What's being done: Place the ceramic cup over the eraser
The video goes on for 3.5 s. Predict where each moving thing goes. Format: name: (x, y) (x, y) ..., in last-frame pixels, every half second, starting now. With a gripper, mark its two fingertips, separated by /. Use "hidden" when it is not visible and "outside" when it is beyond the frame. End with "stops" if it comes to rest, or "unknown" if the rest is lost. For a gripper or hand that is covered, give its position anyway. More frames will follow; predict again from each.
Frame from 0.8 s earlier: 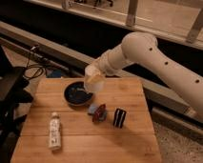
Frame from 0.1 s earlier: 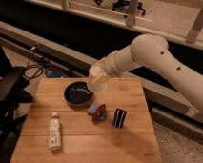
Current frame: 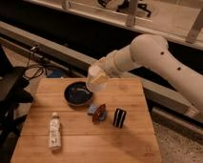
white ceramic cup: (96, 79) (108, 84) (119, 90) (122, 99) (123, 104) (123, 104) (121, 109) (121, 114)
robot's right gripper: (92, 75)/(92, 74) (101, 79)/(101, 77) (115, 85)/(116, 84) (119, 95)/(120, 93) (116, 102)/(119, 96) (118, 104)/(126, 91) (114, 107)/(126, 89) (114, 109)/(125, 93)

